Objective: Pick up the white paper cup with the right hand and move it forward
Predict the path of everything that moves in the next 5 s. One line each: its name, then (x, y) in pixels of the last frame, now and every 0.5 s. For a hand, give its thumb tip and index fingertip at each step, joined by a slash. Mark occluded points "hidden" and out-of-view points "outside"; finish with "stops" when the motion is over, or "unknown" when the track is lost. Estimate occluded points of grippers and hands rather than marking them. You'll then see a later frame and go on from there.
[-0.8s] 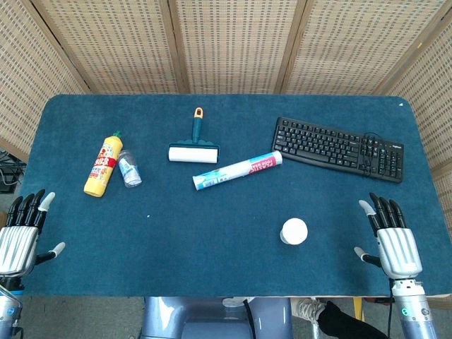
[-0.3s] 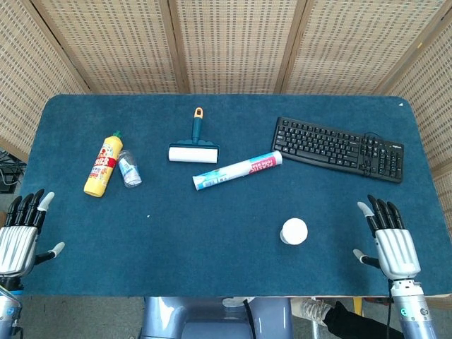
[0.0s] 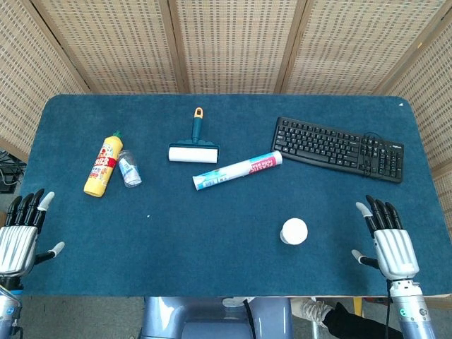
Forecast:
white paper cup: (294, 232) (294, 232) (294, 232) (294, 232) (293, 231) (291, 231) (291, 232) (287, 226) (277, 209) (277, 197) (290, 197)
left robot hand: (62, 244)/(52, 194) (64, 245)/(54, 194) (64, 244)/(55, 194) (65, 244)/(56, 194) (66, 245)/(57, 195) (66, 245)/(58, 195) (67, 246)/(60, 196) (68, 246)/(61, 196) (70, 246)/(64, 196) stops
right robot hand: (354, 251)/(357, 204) (330, 251)/(329, 210) (312, 252)/(307, 215) (304, 251)/(297, 216) (300, 248)/(293, 214) (295, 245)/(291, 215) (293, 242)/(292, 219) (287, 235)/(288, 216) (277, 216)/(281, 199) (279, 204)/(283, 185) (292, 208)/(295, 182)

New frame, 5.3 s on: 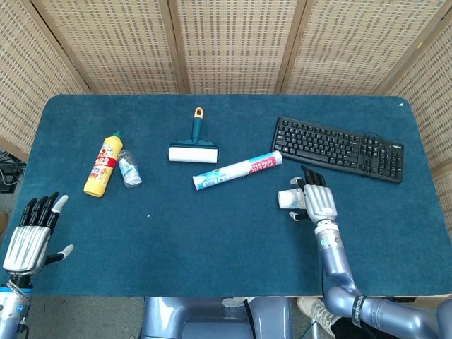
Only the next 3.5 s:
white paper cup: (294, 199) (294, 201) (294, 201) (289, 199) (281, 195) (280, 198) (284, 204) (287, 209)
right robot hand: (291, 213)/(292, 182) (282, 214)/(280, 188) (285, 213)/(283, 189) (282, 210)/(282, 188) (273, 202)/(279, 183) (272, 201)/(281, 184) (277, 209)/(286, 189) (286, 217)/(298, 184)

